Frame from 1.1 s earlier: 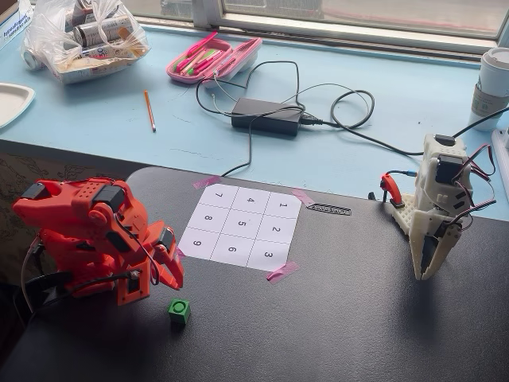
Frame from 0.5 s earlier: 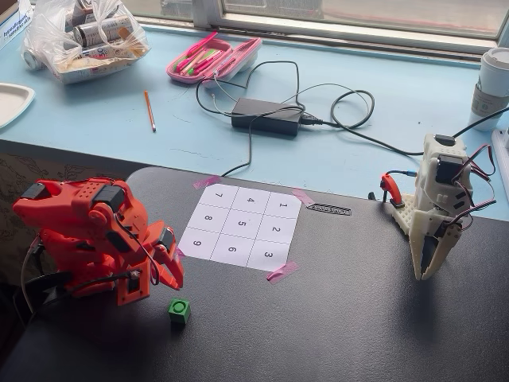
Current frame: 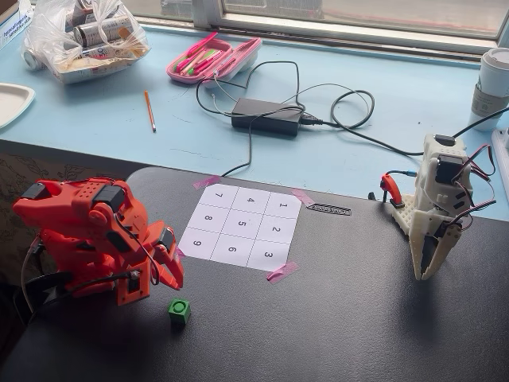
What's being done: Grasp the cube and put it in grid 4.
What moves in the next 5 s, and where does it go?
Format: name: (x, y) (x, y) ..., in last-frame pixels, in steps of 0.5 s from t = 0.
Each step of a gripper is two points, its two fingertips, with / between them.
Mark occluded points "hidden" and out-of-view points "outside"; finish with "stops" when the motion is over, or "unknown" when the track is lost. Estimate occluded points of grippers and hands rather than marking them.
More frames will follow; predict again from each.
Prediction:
green cube: (180, 311) (180, 311) (180, 311) (180, 311) (180, 311) (179, 311) (183, 305) (216, 267) hidden (249, 184) (247, 189)
left red gripper: (177, 290)/(182, 287) (177, 290)/(182, 287) (177, 289)/(185, 286) (171, 287)/(197, 283) (164, 299)/(191, 302) (166, 306)/(191, 312) (173, 302)/(192, 307) (206, 267)/(227, 267) (250, 199)/(268, 197) (241, 188)/(258, 181) (239, 193)/(255, 186)

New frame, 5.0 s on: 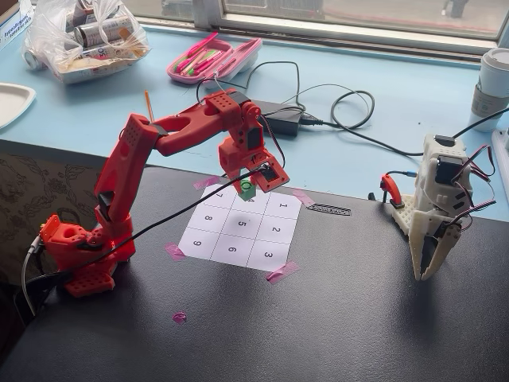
left red gripper: (239, 193)/(255, 186) (235, 199)/(251, 192) (236, 199)/(253, 190) (238, 200)/(256, 189) (241, 193)/(259, 182) (244, 168)/(261, 156) (224, 192)/(238, 182) (195, 254)/(201, 250) (191, 281)/(195, 277) (182, 285)/(187, 282) (180, 285)/(185, 282)

